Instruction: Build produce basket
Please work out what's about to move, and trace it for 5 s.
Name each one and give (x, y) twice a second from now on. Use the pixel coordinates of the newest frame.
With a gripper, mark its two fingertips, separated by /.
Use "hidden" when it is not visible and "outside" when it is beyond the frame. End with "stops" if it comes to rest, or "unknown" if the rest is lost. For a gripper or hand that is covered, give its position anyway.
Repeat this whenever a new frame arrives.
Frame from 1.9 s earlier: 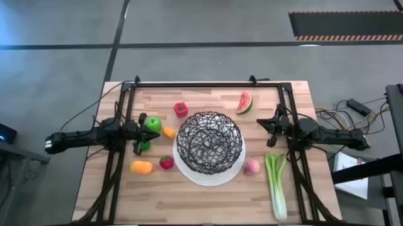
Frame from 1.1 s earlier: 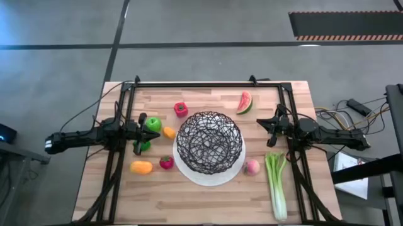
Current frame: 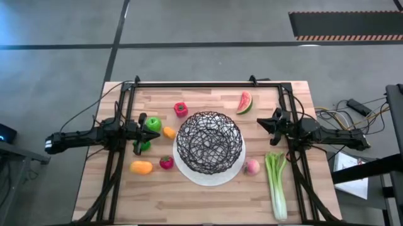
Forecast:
pink onion: (252, 167) (252, 167) (252, 167) (252, 167) hidden hidden (210, 137) (201, 132) (197, 130) stops
robot's right gripper: (255, 122)/(255, 122) (253, 135)/(253, 134) (252, 155)/(254, 147) (251, 174)/(253, 159) (251, 174)/(252, 162) (239, 158)/(242, 146) (206, 139)/(208, 128) (197, 135)/(201, 125) (195, 134)/(200, 120) (228, 126)/(237, 113) (251, 123)/(264, 116)

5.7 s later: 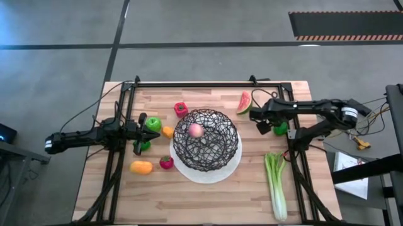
dark green lime: (281, 129) (281, 129) (272, 128) (246, 125) (215, 127) hidden hidden hidden (215, 131) stops
robot's right gripper: (271, 126)/(284, 119) (273, 132)/(284, 124) (271, 130)/(278, 122) (232, 115)/(240, 107) (209, 132)/(215, 122) (205, 136)/(210, 122) (214, 123)/(220, 109) (247, 111)/(251, 97) (240, 114)/(241, 101) (244, 113)/(244, 108) (246, 112)/(246, 110)

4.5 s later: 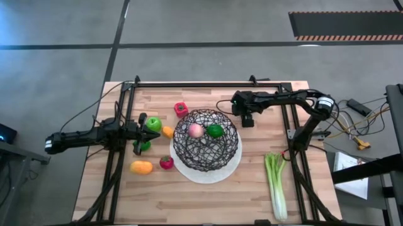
watermelon slice: hidden hidden (247, 109) (211, 141) (194, 151) (198, 146) (198, 147) (196, 148) stops
robot's right gripper: (244, 113)/(244, 108) (246, 112)/(246, 110) (238, 115)/(239, 112) (217, 147)/(217, 144) (200, 152)/(199, 149) (201, 149)/(200, 142) (211, 144)/(212, 135) (200, 151)/(202, 143) (221, 141)/(224, 134) (265, 186)/(272, 183) (270, 180)/(283, 178)

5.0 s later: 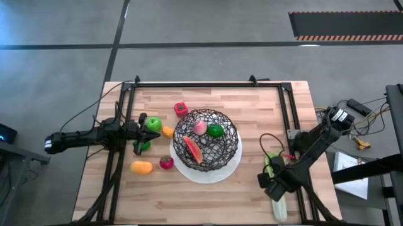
black wire basket: (205, 140) (205, 140) (205, 140) (205, 140) (205, 140) (204, 140) (205, 140) (212, 139) (218, 137) (226, 135) (227, 135)
white round plate: (206, 151) (206, 151) (206, 151) (206, 151) (205, 151) (204, 151) (206, 151) (211, 150) (217, 148) (223, 147) (225, 146)
pink onion: (200, 127) (200, 127) hidden hidden hidden hidden hidden (205, 126) (209, 126) (215, 125) (217, 125)
dark green lime: (215, 131) (215, 131) (215, 131) (215, 131) (214, 131) (213, 131) (215, 131) (219, 128) (224, 126) (230, 124) (232, 124)
watermelon slice: (193, 149) (193, 149) (193, 149) (193, 149) (193, 150) (192, 150) (193, 150) (200, 150) (207, 149) (214, 148) (216, 148)
celery bunch: (276, 185) (277, 184) (250, 166) (216, 145) (188, 128) (182, 131) (182, 133) (189, 134) (196, 135) (204, 135) (206, 135)
robot's right gripper: (270, 180)/(283, 178) (270, 178)/(280, 175) (267, 168)/(268, 167) (228, 132)/(229, 131) (186, 126)/(186, 125) (179, 128)/(181, 124) (203, 141)/(207, 133) (228, 140)/(229, 138) (251, 127)/(251, 127) (215, 105)/(215, 104) (186, 99)/(186, 94)

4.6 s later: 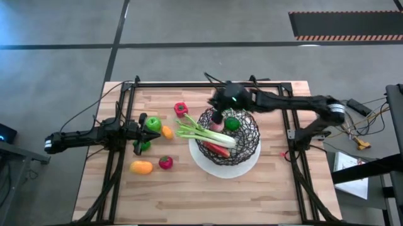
red bell pepper: (181, 109) (181, 110) (181, 111) (182, 110) (183, 109) (189, 108) (197, 105) (234, 131) (239, 132) stops
robot's right gripper: (208, 101)/(209, 99) (183, 100)/(184, 94) (180, 106)/(180, 102) (180, 103)/(180, 101) (183, 106)/(183, 102) (181, 105)/(181, 105) (196, 103)/(196, 102) (234, 128)/(234, 127) (237, 130)/(238, 129) (235, 131)/(239, 125) (224, 171)/(226, 164)

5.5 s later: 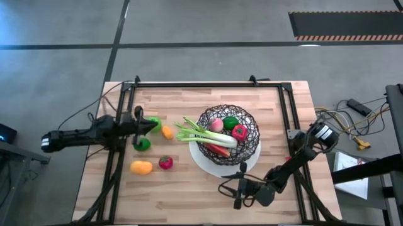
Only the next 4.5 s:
green apple: (153, 124) (153, 124) (153, 124) (153, 123) (153, 122) (159, 117) (180, 117) (215, 135) (237, 148) (237, 149)
robot's left gripper: (158, 123)/(158, 123) (152, 118)/(154, 119) (151, 117)/(156, 120) (153, 116)/(158, 118) (153, 115)/(155, 116) (161, 117)/(161, 117) (184, 108)/(184, 108) (228, 133)/(228, 133) (241, 144)/(241, 144) (240, 141)/(241, 146)
robot's right gripper: (220, 184)/(221, 177) (220, 183)/(221, 177) (220, 183)/(221, 177) (220, 183)/(221, 177) (220, 183)/(221, 177) (232, 186)/(233, 180) (246, 191)/(248, 185) stops

